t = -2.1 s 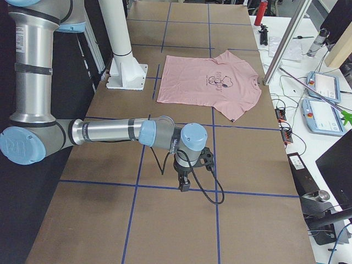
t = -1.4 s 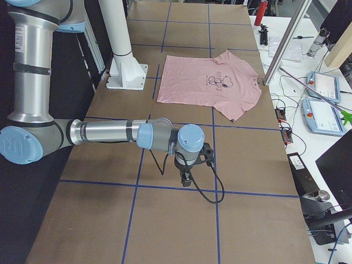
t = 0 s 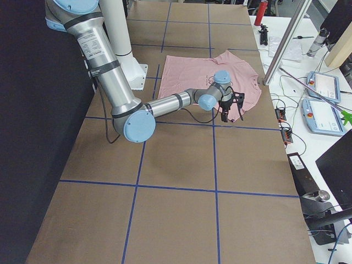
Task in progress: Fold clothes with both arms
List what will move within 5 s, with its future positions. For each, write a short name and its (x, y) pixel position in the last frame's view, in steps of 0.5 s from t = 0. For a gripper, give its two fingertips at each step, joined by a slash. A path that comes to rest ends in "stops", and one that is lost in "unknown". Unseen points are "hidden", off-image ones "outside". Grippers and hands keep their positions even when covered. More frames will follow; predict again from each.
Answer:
robot's left gripper: outside outside outside outside outside outside outside outside outside (219, 15)/(217, 19) (228, 39)/(227, 43)
robot's right gripper: (229, 110)/(226, 122) (234, 113)/(231, 123) (234, 115)/(231, 123) (234, 115)/(232, 123) (234, 118)/(232, 123) (234, 117)/(234, 117) (232, 101)/(232, 101) (236, 95)/(235, 96) (235, 84)/(233, 93) (221, 78)/(219, 89) (210, 80)/(208, 92)

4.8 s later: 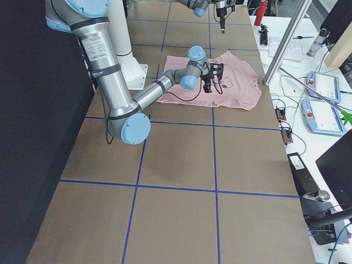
robot's left gripper: (223, 30)/(223, 34) (229, 45)/(228, 50) (228, 51)/(227, 55) (227, 52)/(227, 55) (230, 54)/(230, 54) (230, 64)/(230, 64) (229, 70)/(229, 70) (223, 66)/(224, 68) (211, 54)/(212, 56) (209, 52)/(210, 53) (209, 52)/(210, 54)
robot's right gripper: (213, 79)/(211, 91) (208, 81)/(205, 93) (205, 80)/(203, 93) (205, 79)/(203, 92) (205, 82)/(202, 94) (204, 83)/(202, 96) (203, 84)/(201, 97) (198, 82)/(195, 94) (174, 84)/(169, 95) (166, 87)/(159, 97) (164, 92)/(156, 100)

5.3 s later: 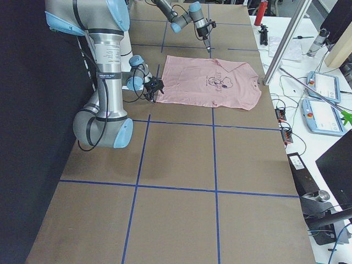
robot's left gripper: (209, 52)/(210, 54) (209, 51)/(210, 53) (209, 51)/(210, 53) (202, 50)/(204, 51) (182, 50)/(185, 52) (173, 52)/(176, 55) (168, 55)/(171, 58) (165, 55)/(168, 59) stops
robot's right gripper: (163, 94)/(155, 102) (162, 97)/(156, 103) (160, 100)/(159, 101) (159, 95)/(159, 95) (158, 90)/(158, 90) stops

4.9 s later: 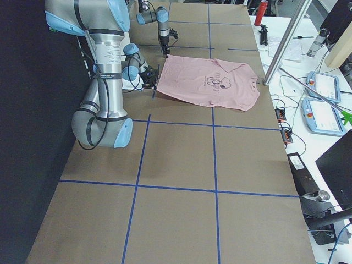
pink T-shirt: (209, 82) (205, 82) (202, 82) (199, 82) (203, 82) (209, 83) (213, 83) stops
robot's left gripper: (165, 55)/(167, 58) (167, 57)/(167, 57) (167, 55)/(167, 55) (152, 50)/(152, 50) (161, 45)/(161, 45) (193, 43)/(193, 44) (208, 35)/(209, 35) (217, 42)/(217, 42) (221, 50)/(221, 50) (223, 54)/(223, 54) (223, 55)/(223, 55)
robot's right gripper: (156, 90)/(156, 90) (156, 90)/(156, 90) (155, 89)/(155, 89) (149, 89)/(149, 89) (162, 81)/(162, 81) (198, 81)/(198, 81) (217, 86)/(216, 86) (225, 92)/(224, 92) (230, 96)/(230, 96) (233, 98)/(233, 98) (234, 103)/(234, 103)

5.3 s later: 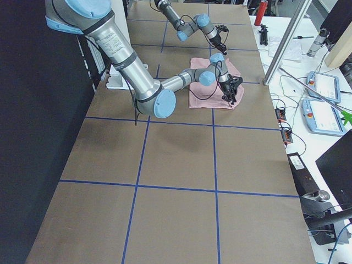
pink T-shirt: (215, 84) (215, 84) (215, 84) (215, 84) (215, 84) (215, 84) (215, 84) (214, 84) (212, 85) (202, 87) (188, 90)
robot's left gripper: (225, 55)/(225, 56) (225, 54)/(227, 54) (223, 51)/(226, 51) (223, 51)/(226, 51) (223, 50)/(226, 50) (223, 50)/(225, 50) (223, 50)/(225, 50) (222, 50)/(225, 50) (222, 50)/(225, 50) (221, 49)/(223, 49) (212, 52)/(214, 51)
robot's right gripper: (235, 103)/(233, 104) (233, 96)/(228, 102) (207, 96)/(201, 102) (200, 99)/(192, 105) (197, 102)/(189, 108) (196, 103)/(189, 109) (195, 104)/(190, 109) (194, 103)/(191, 105) (189, 101)/(189, 101) (150, 93)/(150, 93) (137, 91)/(133, 93)

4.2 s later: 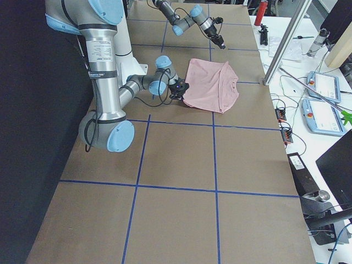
pink T-shirt: (211, 85) (197, 88) (182, 92) (168, 95) (167, 95) (167, 95) (167, 95) (167, 95) (170, 94) (182, 87) (195, 80)
robot's left gripper: (222, 49)/(224, 49) (218, 51)/(220, 50) (205, 52)/(207, 52) (183, 60)/(186, 61) (177, 63)/(180, 65) (177, 65)/(181, 68) (178, 66)/(180, 69) (178, 67)/(179, 68) (182, 66)/(182, 66) (202, 59)/(202, 59) (233, 56)/(233, 56)
robot's right gripper: (178, 99)/(178, 99) (136, 90)/(136, 91) (147, 88)/(142, 93) (182, 82)/(171, 91) (186, 84)/(176, 93) (186, 84)/(176, 94) (186, 84)/(176, 94) (186, 85)/(175, 94) (185, 85)/(175, 94) (185, 84)/(175, 94) (185, 81)/(175, 90)

